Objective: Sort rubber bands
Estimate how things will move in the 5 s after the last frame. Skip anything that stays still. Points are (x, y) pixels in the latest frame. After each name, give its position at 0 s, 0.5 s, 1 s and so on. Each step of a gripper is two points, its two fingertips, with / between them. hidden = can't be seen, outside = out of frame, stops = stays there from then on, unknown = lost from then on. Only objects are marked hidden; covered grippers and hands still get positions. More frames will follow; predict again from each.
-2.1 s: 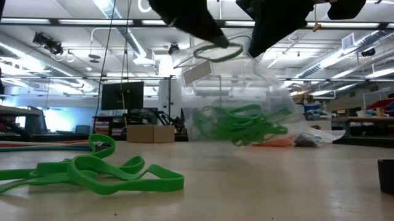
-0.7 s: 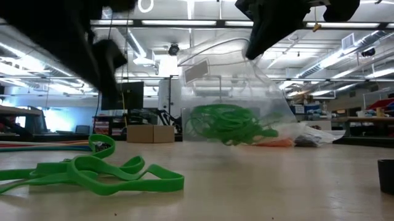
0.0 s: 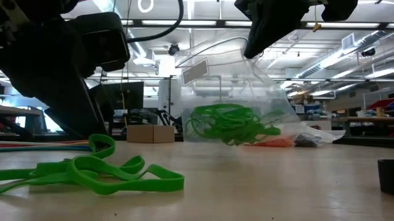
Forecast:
green rubber band: (79, 157) (78, 155) (92, 124) (162, 42) (197, 44) (217, 79) (231, 107) (236, 113) stops
green rubber band: (103, 168) (103, 168) (103, 168) (103, 168) (103, 168) (103, 168) (103, 168) (103, 168) (122, 138) (153, 88) (183, 38)
robot's left gripper: (103, 138)/(90, 121) (103, 137)/(100, 134) (112, 102)/(112, 102) (174, 12)/(174, 12) (204, 24)/(204, 24) (223, 41)/(223, 40) (193, 39)/(192, 33) (118, 29)/(87, 14) (104, 130)/(63, 127) (92, 174)/(88, 175) (163, 35)/(163, 35)

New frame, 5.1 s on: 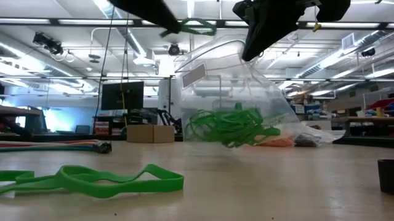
clear zip bag of green rubber bands: (231, 96) (231, 96) (233, 97) (235, 98) (233, 98) (227, 97) (224, 96) (224, 95) (223, 94) (221, 93) (219, 91)
green rubber band: (224, 118) (224, 118) (228, 119) (232, 119) (229, 119) (220, 118) (218, 117) (217, 117) (216, 116) (214, 115) (213, 114)
green rubber band: (233, 114) (233, 114) (235, 114) (239, 114) (237, 115) (230, 114) (228, 114) (227, 113) (227, 112) (225, 110) (223, 110)
green rubber band: (190, 28) (202, 51) (202, 103) (208, 120) (208, 122) (200, 119) (197, 118) (196, 117) (196, 117) (193, 115) (191, 114)
green rubber band: (32, 181) (32, 181) (32, 181) (32, 181) (33, 181) (34, 181) (39, 180) (85, 136) (158, 62) (195, 41) (202, 70)
green rubber band: (121, 180) (121, 180) (121, 180) (121, 180) (121, 180) (122, 180) (123, 180) (116, 180) (104, 179) (99, 179) (99, 179)
robot's left gripper: (178, 28)/(178, 28) (197, 47)/(197, 47) (197, 66)/(194, 64) (179, 35)/(169, 26) (92, 19)/outside outside outside (94, 34)/(93, 34) (177, 8)/(177, 7) (193, 20)/(193, 20) (201, 43)/(201, 42)
robot's right gripper: (245, 59)/(245, 59) (244, 58)/(244, 58) (243, 59)/(243, 59) (244, 59)/(244, 59) (243, 58)/(243, 58) (242, 59)/(242, 59) (241, 58)/(241, 58) (241, 58)/(241, 58) (239, 57)/(239, 57) (237, 55)/(237, 55) (235, 54)/(235, 54)

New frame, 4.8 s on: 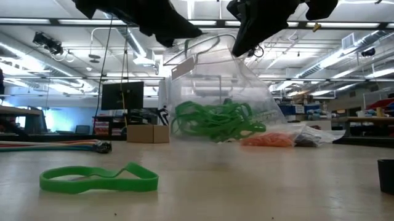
green rubber band: (212, 114) (214, 114) (218, 116) (212, 113) (214, 114) (215, 114) (215, 113) (218, 114) (220, 115) (220, 116) (215, 112)
green rubber band: (190, 114) (193, 115) (198, 117) (191, 115) (193, 116) (194, 116) (193, 115) (195, 116) (197, 118) (198, 118) (194, 115)
green rubber band: (202, 48) (203, 104) (208, 110) (202, 107) (205, 108) (205, 108) (204, 107) (206, 108) (208, 110) (209, 110) (205, 107)
green rubber band: (99, 179) (99, 179) (99, 179) (99, 178) (100, 177) (113, 156) (188, 49) (206, 35) (203, 53) (207, 82) (213, 112)
robot's left gripper: (200, 33)/(200, 33) (197, 52)/(194, 44) (152, 18)/outside (127, 79)/(86, 64) (101, 203)/(47, 219) (99, 153)/(99, 153) (193, 27)/(193, 27) (201, 36)/(201, 36) (199, 37)/(199, 37) (199, 43)/(194, 44) (198, 33)/(194, 31)

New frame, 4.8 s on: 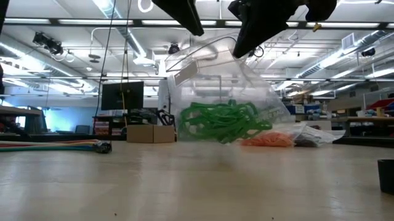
clear zip bag of green rubber bands: (222, 92) (218, 88) (200, 78) (192, 74) (190, 74) (189, 74) (193, 77) (194, 78) (191, 79) (183, 83) (173, 83)
green rubber band: (219, 115) (210, 109) (192, 94) (185, 89) (183, 88) (181, 88) (189, 92) (190, 93) (187, 94) (181, 96) (172, 95)
green rubber band: (228, 110) (219, 106) (201, 93) (193, 88) (191, 87) (189, 87) (197, 90) (198, 92) (195, 93) (188, 96) (178, 96)
green rubber band: (197, 117) (190, 112) (172, 98) (166, 93) (164, 92) (163, 92) (170, 97) (170, 99) (168, 98) (161, 97) (152, 94)
green rubber band: (207, 110) (202, 104) (184, 89) (177, 84) (175, 83) (174, 83) (181, 88) (182, 89) (180, 89) (174, 89) (165, 88)
green rubber band: (215, 115) (209, 108) (191, 93) (184, 88) (182, 87) (181, 87) (188, 90) (188, 92) (186, 92) (180, 94) (171, 93)
robot's left gripper: (202, 34)/(197, 33) outside (153, 17)/(148, 1) (140, 55)/(135, 39) (154, 61)/(150, 46) (164, 44)/(159, 33) (162, 46)/(159, 39) (160, 47)/(159, 46) (161, 42)/(161, 42) (159, 44)/(159, 44) (155, 35)/(155, 35)
robot's right gripper: (236, 55)/(236, 55) (231, 54)/(231, 54) (216, 40)/(216, 40) (209, 40)/(209, 40) (204, 37)/(204, 37) (204, 39)/(204, 39) (204, 42)/(204, 42) (203, 43)/(203, 43) (204, 44)/(204, 44) (222, 34)/(222, 34) (254, 35)/(254, 35)

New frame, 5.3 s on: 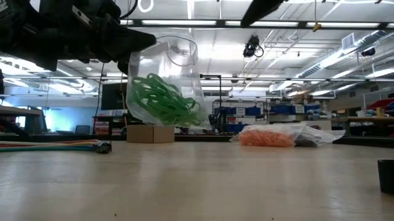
clear zip bag of green rubber bands: (167, 83) (168, 73) (169, 66) (169, 66) (169, 66) (168, 66) (161, 71) (153, 77) (145, 83) (146, 86) (151, 88)
green rubber band: (166, 95) (166, 86) (167, 78) (167, 78) (167, 79) (166, 79) (157, 83) (144, 88) (132, 93) (136, 99) (143, 104)
green rubber band: (172, 96) (172, 86) (173, 79) (173, 79) (173, 79) (172, 79) (163, 83) (152, 89) (140, 94) (144, 99) (151, 105)
green rubber band: (147, 91) (147, 81) (147, 73) (147, 73) (148, 74) (147, 74) (135, 77) (121, 81) (106, 85) (111, 92) (120, 99)
green rubber band: (160, 87) (161, 76) (161, 68) (161, 68) (161, 69) (161, 69) (150, 72) (137, 76) (124, 80) (127, 86) (135, 94)
green rubber band: (165, 92) (166, 82) (166, 74) (166, 74) (166, 75) (166, 75) (155, 79) (143, 83) (130, 88) (133, 94) (141, 100)
robot's left gripper: (154, 38)/(154, 38) (155, 29)/(155, 29) (155, 19)/(155, 19) (155, 19)/(155, 19) (155, 19)/(155, 19) (155, 20)/(155, 20) (153, 22)/(153, 22) (147, 27)/(147, 27) (142, 28)/(142, 28) (141, 30)/(141, 30) (142, 35)/(142, 35)
robot's right gripper: (243, 25)/(243, 26) outside outside outside outside outside outside (197, 29)/(196, 34) (191, 34)/(189, 39) (199, 26)/(195, 33) (197, 12)/(192, 19)

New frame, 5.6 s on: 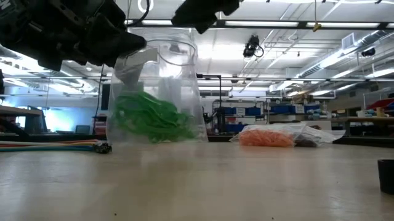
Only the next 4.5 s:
clear zip bag of green rubber bands: (156, 91) (152, 93) (148, 95) (146, 97) (169, 89) (153, 97) (152, 102) (156, 104) (161, 106) (164, 107)
green rubber band: (151, 111) (146, 111) (141, 111) (134, 111) (170, 104) (144, 113) (142, 120) (149, 125) (155, 128) (156, 129)
green rubber band: (160, 111) (155, 111) (150, 112) (143, 112) (181, 101) (155, 112) (152, 120) (159, 125) (165, 128) (166, 128)
green rubber band: (132, 109) (126, 108) (121, 107) (113, 105) (150, 109) (121, 112) (118, 117) (126, 124) (132, 128) (134, 129)
green rubber band: (143, 103) (138, 102) (132, 101) (125, 101) (162, 99) (133, 104) (130, 111) (138, 118) (144, 123) (145, 124)
green rubber band: (150, 107) (144, 107) (139, 107) (132, 107) (170, 103) (142, 110) (139, 116) (147, 122) (153, 126) (154, 126)
robot's left gripper: (144, 39)/(144, 39) (144, 39)/(144, 39) (142, 37)/(142, 37) (141, 38)/(140, 38) (138, 42)/(138, 42) (138, 42)/(138, 42) (138, 42)/(138, 42) (138, 61)/(138, 61) (151, 56)/(151, 56) (154, 62)/(154, 62)
robot's right gripper: (179, 14)/(175, 19) (172, 40)/(169, 44) (177, 64)/(174, 65) (191, 77)/(188, 77) (195, 52)/(195, 52) (211, 23)/(210, 24) (226, 30)/(222, 32) (233, 68)/(232, 71) (227, 71)/(226, 76) (219, 78)/(218, 83)

